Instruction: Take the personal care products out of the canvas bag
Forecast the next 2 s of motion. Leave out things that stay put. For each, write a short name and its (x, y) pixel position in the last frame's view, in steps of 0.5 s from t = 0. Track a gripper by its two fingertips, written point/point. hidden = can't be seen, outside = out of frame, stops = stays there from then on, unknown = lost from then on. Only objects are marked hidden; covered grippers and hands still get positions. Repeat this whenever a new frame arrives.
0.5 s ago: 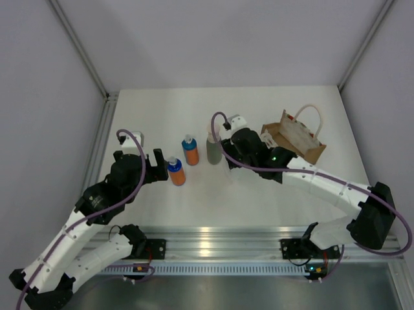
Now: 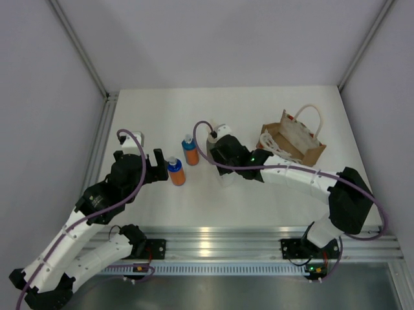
robot's left gripper: (141, 164)/(166, 163) (141, 164)/(166, 163) (131, 163)/(156, 158) (119, 163)/(144, 155) (107, 167)/(132, 157)
robot's right gripper: (219, 165)/(228, 160) (209, 160)/(224, 153) (211, 148)/(231, 140) (258, 141)/(286, 138) (295, 155)/(325, 157)

